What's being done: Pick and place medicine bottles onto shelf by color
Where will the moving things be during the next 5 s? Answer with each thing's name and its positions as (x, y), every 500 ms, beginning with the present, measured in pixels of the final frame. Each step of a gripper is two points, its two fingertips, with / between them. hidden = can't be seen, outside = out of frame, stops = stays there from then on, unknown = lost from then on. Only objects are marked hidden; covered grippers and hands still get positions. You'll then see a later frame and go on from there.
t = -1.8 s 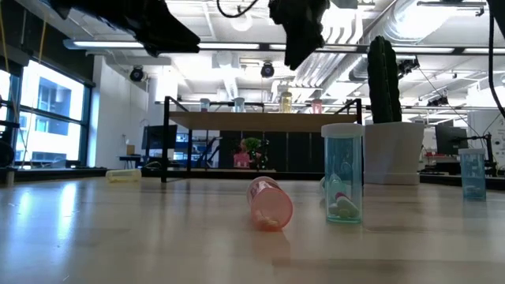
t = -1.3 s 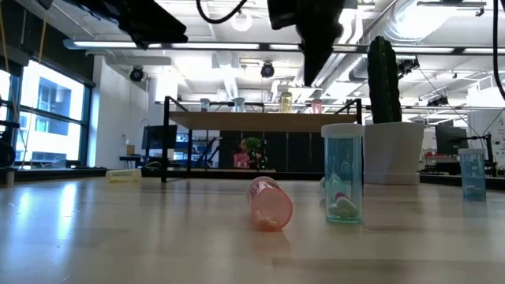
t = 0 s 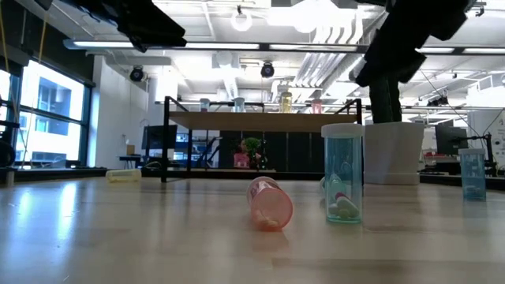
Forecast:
teal pill bottle with white cap: (342, 173) (342, 173) (342, 173) (342, 173) (342, 173) (342, 173) (339, 173) (317, 143) (268, 84) (237, 78) (229, 80)
robot's left gripper: (186, 43)/(185, 35) (186, 44)/(186, 36) (186, 45)/(187, 36) (186, 46)/(187, 38) (186, 47)/(187, 37) (186, 47)/(187, 37) (185, 47)/(187, 38) (177, 62)/(176, 54) (173, 62)/(164, 56) (194, 39)/(186, 34) (218, 61)/(213, 54)
robot's right gripper: (367, 65)/(360, 85) (394, 104)/(385, 122) (389, 111)/(376, 127) (391, 154)/(373, 167) (369, 180)/(353, 185) (337, 191)/(324, 190) (335, 200)/(327, 197) (311, 163)/(310, 166) (253, 79)/(256, 86) (230, 94)/(233, 99) (228, 89)/(230, 92)

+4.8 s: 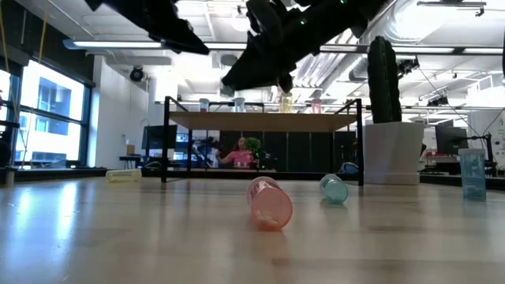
teal pill bottle with white cap: (227, 77) (233, 84) (235, 88) (234, 87) (234, 88) (233, 88) (233, 89) (234, 86) (235, 80) (238, 91) (238, 102)
robot's left gripper: (209, 53)/(202, 47) (229, 67)/(225, 59) (236, 75)/(232, 67) (239, 83)/(237, 75) (239, 78)/(236, 72) (239, 77)/(236, 72) (239, 79)/(237, 74) (244, 71)/(244, 68) (243, 55)/(244, 52) (242, 88)/(243, 87) (238, 95)/(240, 93)
robot's right gripper: (225, 84)/(227, 88) (232, 96)/(235, 99) (232, 96)/(235, 98) (230, 93)/(233, 96) (230, 93)/(233, 96) (230, 93)/(233, 96) (228, 88)/(237, 97) (252, 37)/(258, 48) (268, 13)/(274, 25) stops

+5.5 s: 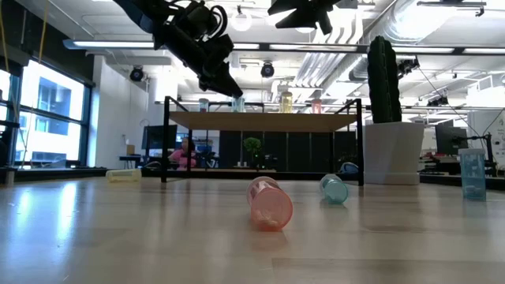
robot's left gripper: (239, 96)/(241, 94) (239, 96)/(241, 94) (238, 96)/(241, 94) (236, 80)/(239, 77) (217, 48)/(219, 43) (204, 62)/(204, 55) (206, 62)/(203, 54) (207, 61)/(204, 53) (206, 62)/(204, 53) (210, 56)/(209, 46) (211, 55)/(209, 45)
robot's right gripper: (269, 15)/(275, 26) (269, 15)/(275, 26) (269, 15)/(275, 26) (272, 14)/(278, 25) (304, 42)/(310, 52) (349, 62)/(354, 69) (403, 84)/(409, 93) (476, 66)/(473, 84) outside outside outside

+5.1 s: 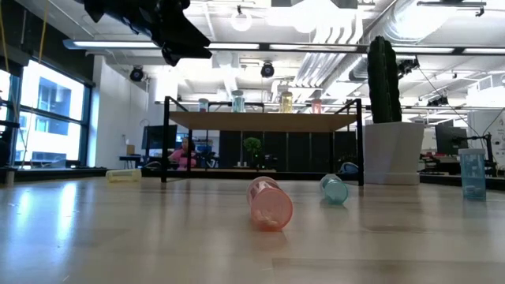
blue pill bottle with white cap: hidden hidden hidden (421, 114) (356, 92) (284, 73) (251, 69) (235, 68) stops
robot's left gripper: (211, 55)/(209, 45) (211, 55)/(209, 45) (210, 56)/(209, 46) (199, 71)/(196, 62) (192, 78)/(187, 71) (192, 78)/(186, 72) (205, 56)/(198, 48) (224, 45)/(218, 36) (237, 52)/(234, 44) (237, 56)/(235, 50) (237, 56)/(235, 51)
robot's right gripper: outside outside outside (441, 165)/(446, 168) (336, 114)/(341, 117) (277, 97)/(280, 99) (238, 87)/(241, 90) (226, 82)/(230, 85) stops

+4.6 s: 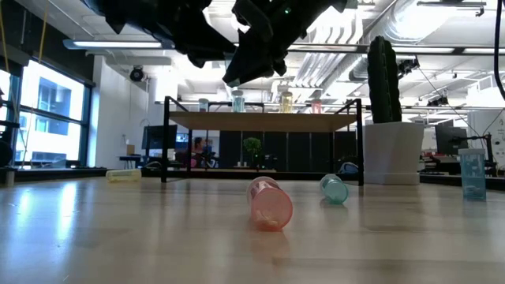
blue pill bottle with white cap: (232, 67) (232, 67) (225, 72) (214, 79) (203, 88) (201, 102) stops
robot's left gripper: (237, 56)/(235, 51) (237, 56)/(235, 51) (230, 66)/(229, 62) (216, 65)/(217, 62) (204, 78)/(207, 76) (202, 94)/(205, 92) (202, 98)/(205, 96) (198, 103)/(203, 101) (202, 93)/(208, 90) (191, 62)/(196, 58) (186, 60)/(190, 55)
robot's right gripper: (226, 82)/(229, 84) (225, 81)/(230, 85) (234, 66)/(242, 75) (234, 21)/(241, 29) (235, 18)/(242, 26) (236, 21)/(244, 29) (236, 22)/(244, 29) (238, 24)/(245, 31) (238, 24)/(246, 31) (249, 23)/(257, 32) (271, 58)/(280, 65)

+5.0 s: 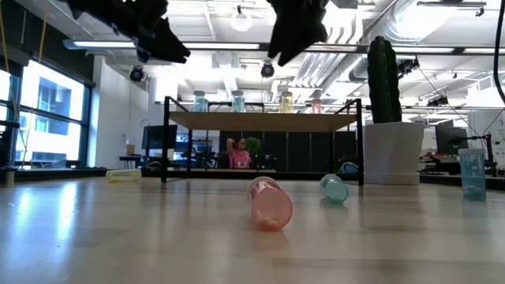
robot's left gripper: (186, 60)/(190, 55) (189, 53)/(188, 43) (144, 55)/(134, 35) (68, 44)/(39, 9) (6, 29)/outside outside outside outside outside outside outside
robot's right gripper: (271, 58)/(280, 65) (296, 87)/(308, 95) (293, 108)/(307, 115) (282, 105)/(297, 112) (274, 99)/(290, 108) (274, 99)/(290, 108) (274, 98)/(290, 107) (273, 98)/(289, 107) (272, 97)/(288, 106) stops

